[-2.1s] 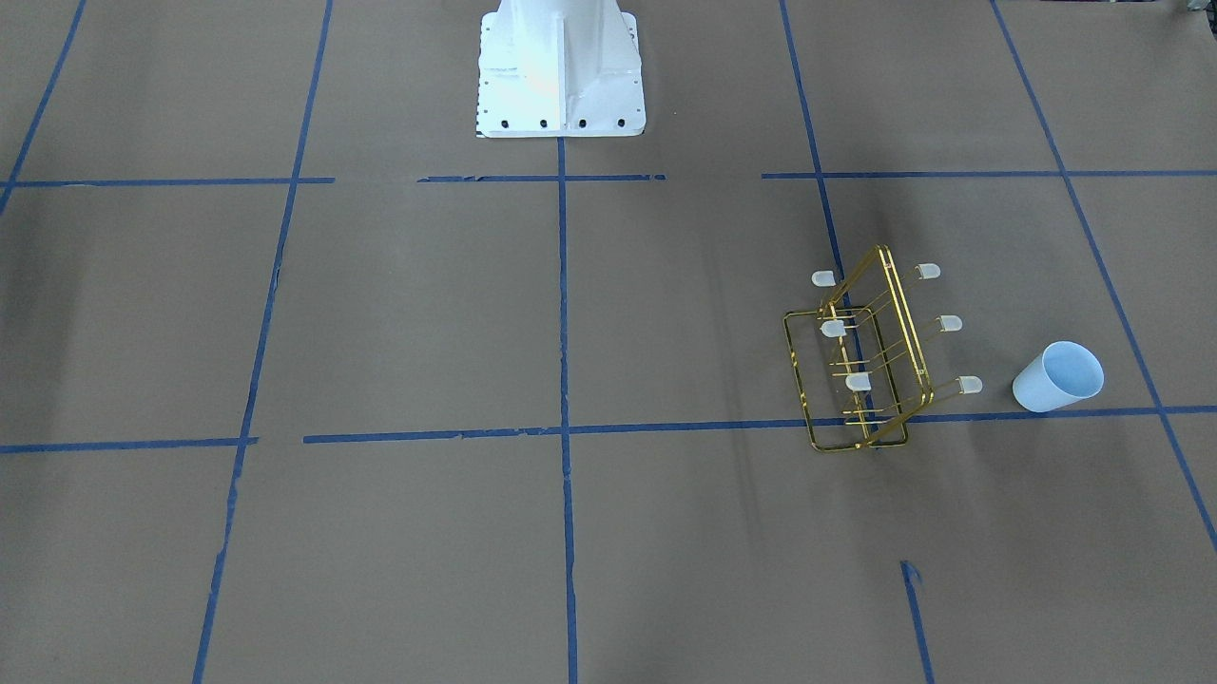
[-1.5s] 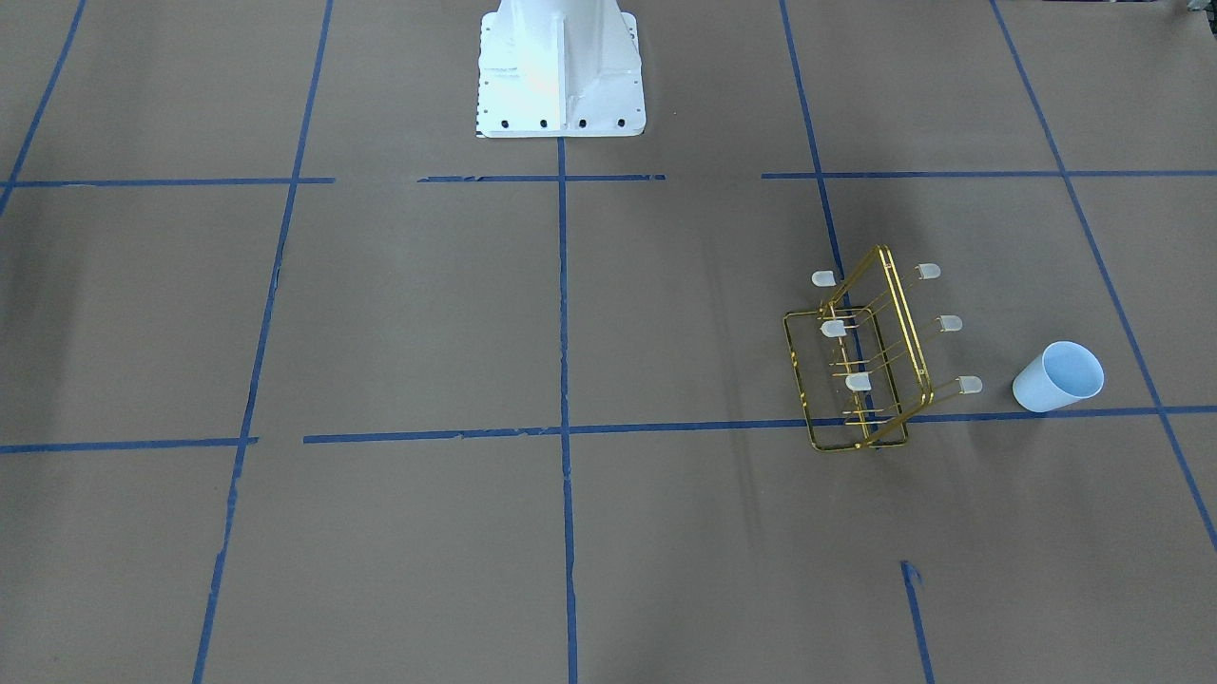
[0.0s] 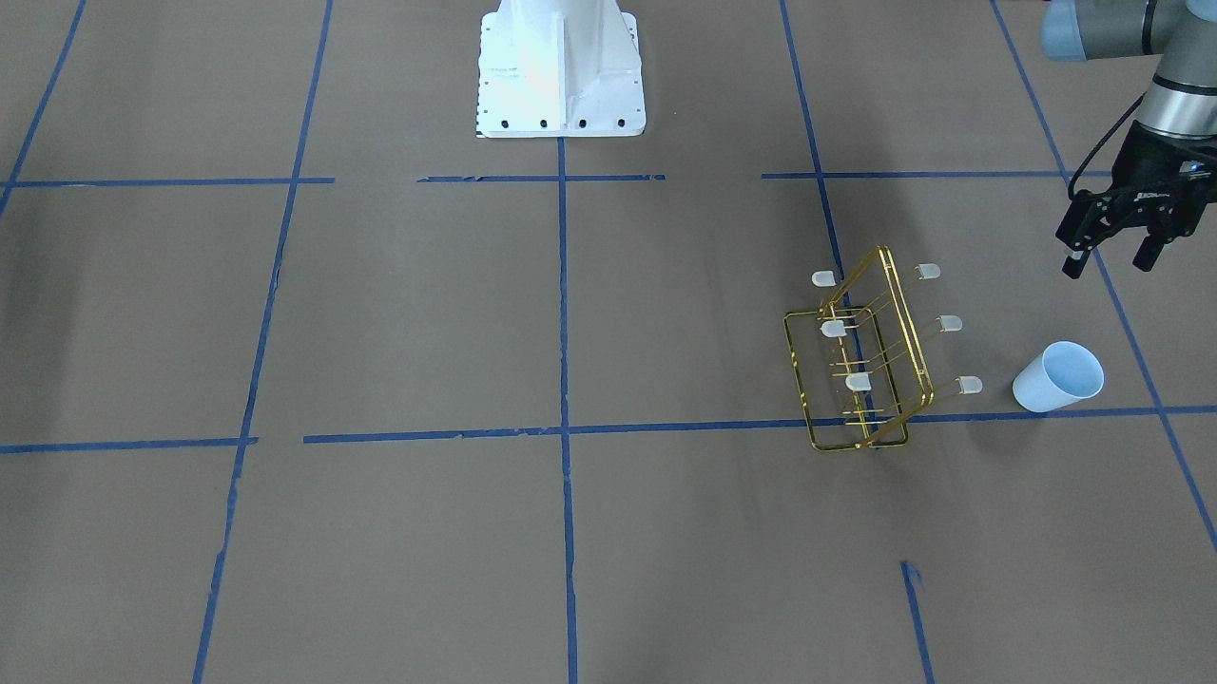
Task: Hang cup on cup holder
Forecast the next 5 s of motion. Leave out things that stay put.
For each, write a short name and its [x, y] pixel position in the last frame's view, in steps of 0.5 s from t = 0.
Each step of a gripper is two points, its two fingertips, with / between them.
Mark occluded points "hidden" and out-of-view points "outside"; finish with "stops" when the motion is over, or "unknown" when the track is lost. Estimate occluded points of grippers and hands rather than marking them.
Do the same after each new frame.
robot's left gripper: [1140, 269]/[1073, 276] [1101, 289]/[1047, 302] [1106, 307]/[1058, 323] [1081, 325]/[1031, 341] [1080, 338]/[1029, 357] [1066, 347]/[1014, 365] [1054, 346]/[1001, 365] [1067, 351]/[1015, 371] [1079, 367]/[1027, 390] [1089, 376]/[1038, 401] [1088, 383]/[1040, 408]

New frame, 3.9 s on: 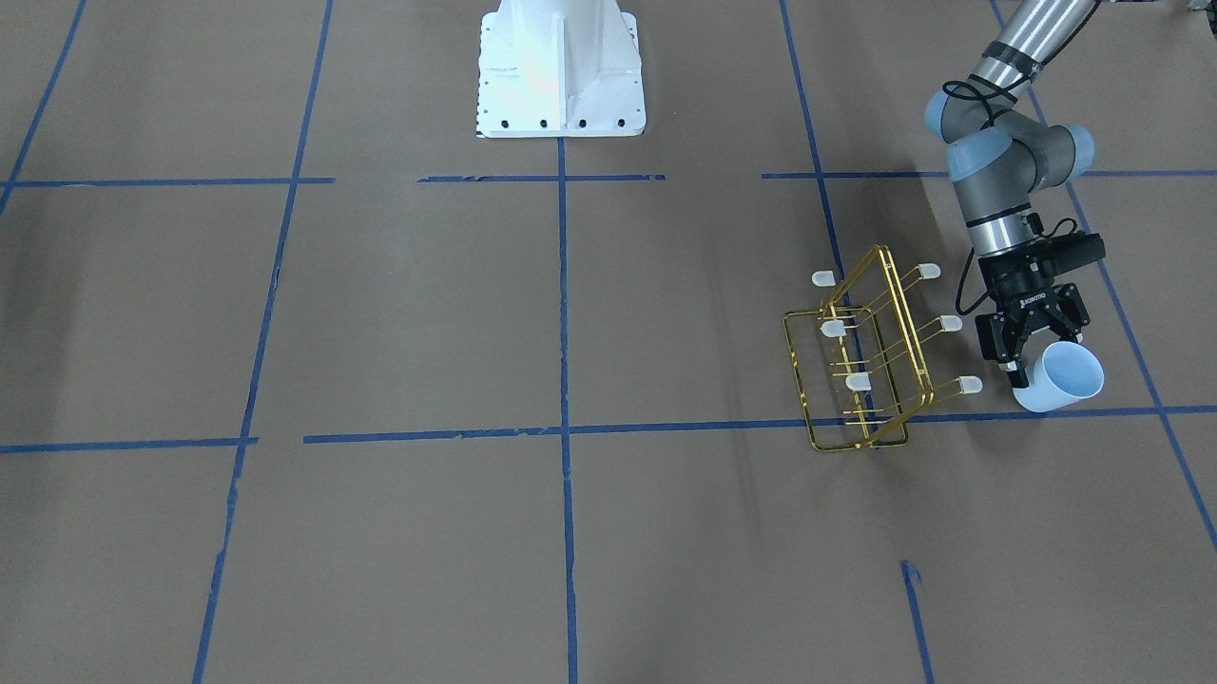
light blue cup: [1057, 378] [1068, 381] [1078, 384] [1089, 387] [1161, 341] [1169, 291] [1161, 241] [1141, 209] [1113, 191] [1074, 196] [1030, 215]
robot's left gripper: [1076, 364]/[1024, 386] [1089, 374]/[1038, 399] [1088, 382]/[1038, 407] [1108, 396]/[1071, 416] [1195, 364]/[1156, 376] outside/[1206, 295] [1178, 268]/[1196, 248] [1116, 229]/[1171, 204] [1071, 210]/[1142, 195] [1065, 211]/[1142, 208] [1006, 240]/[1073, 243]

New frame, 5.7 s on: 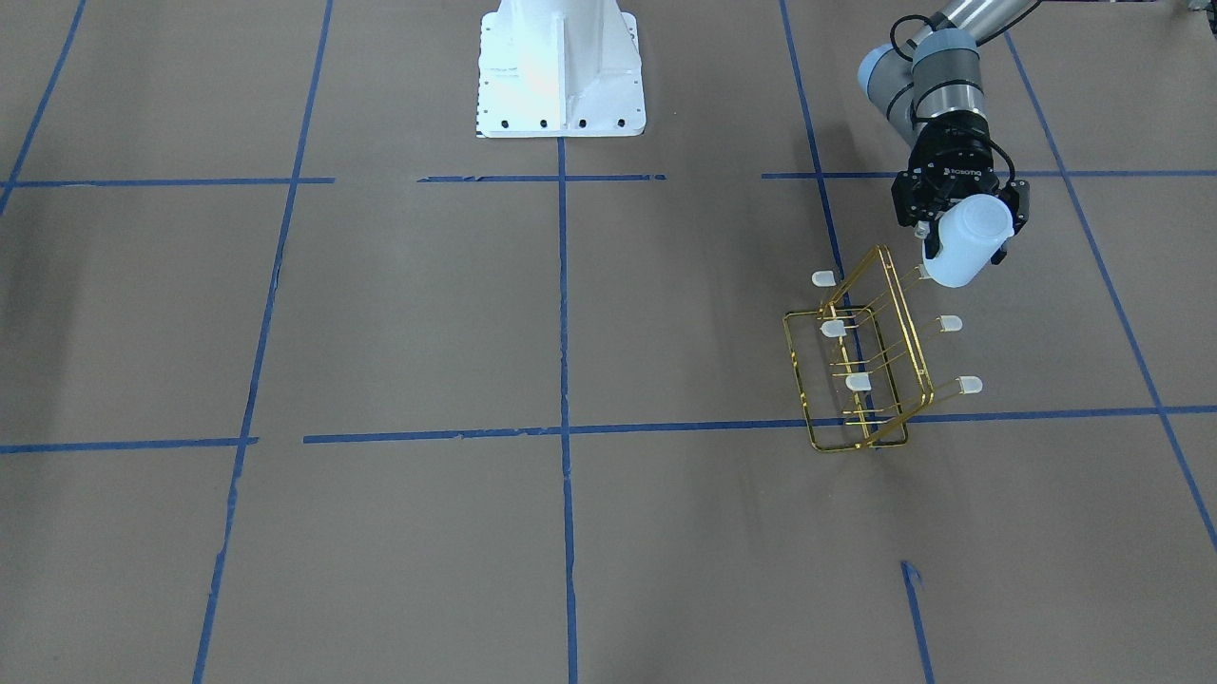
light blue cup: [966, 241] [959, 246] [952, 251] [944, 258] [931, 273] [919, 288] stops
robot's left gripper: [938, 257]/[997, 262] [931, 258]/[988, 263] [923, 265]/[979, 269] [918, 271]/[974, 276] [915, 273]/[972, 277] [903, 264]/[982, 272] [912, 254]/[994, 263] [951, 244]/[1048, 252] [1037, 276]/[1149, 275] [1128, 306]/outside [1209, 306]/outside

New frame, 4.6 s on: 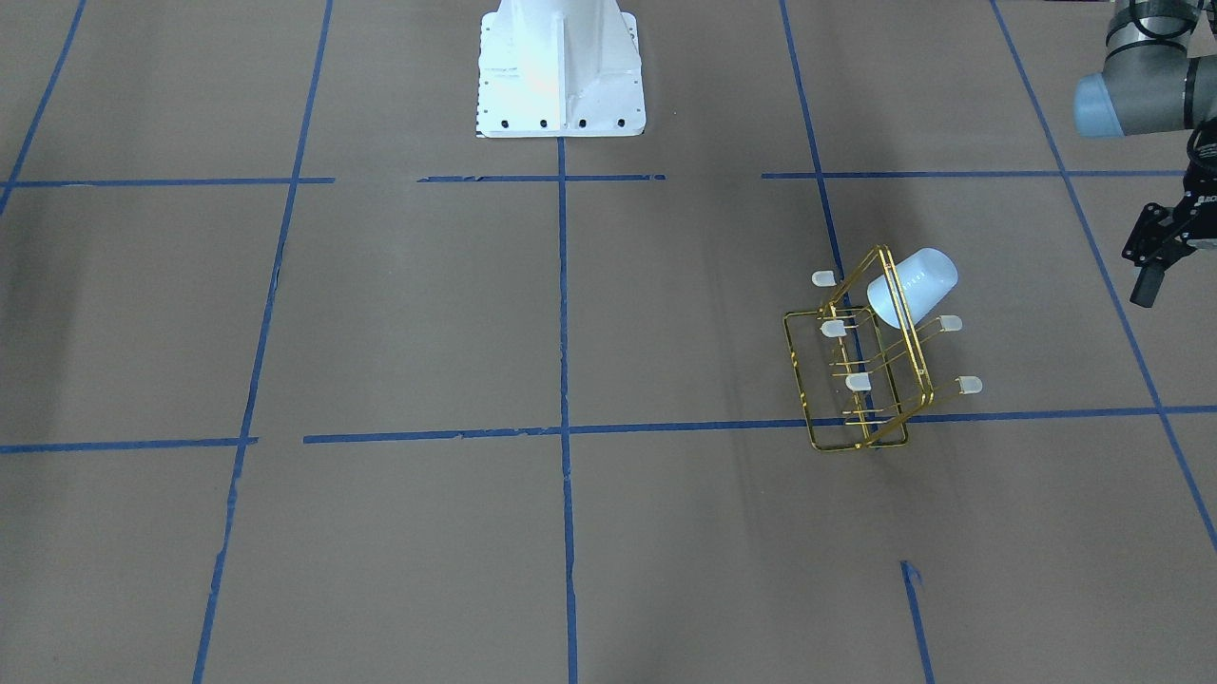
robot's left gripper: [1144, 308]/outside outside outside outside outside outside outside outside outside outside outside

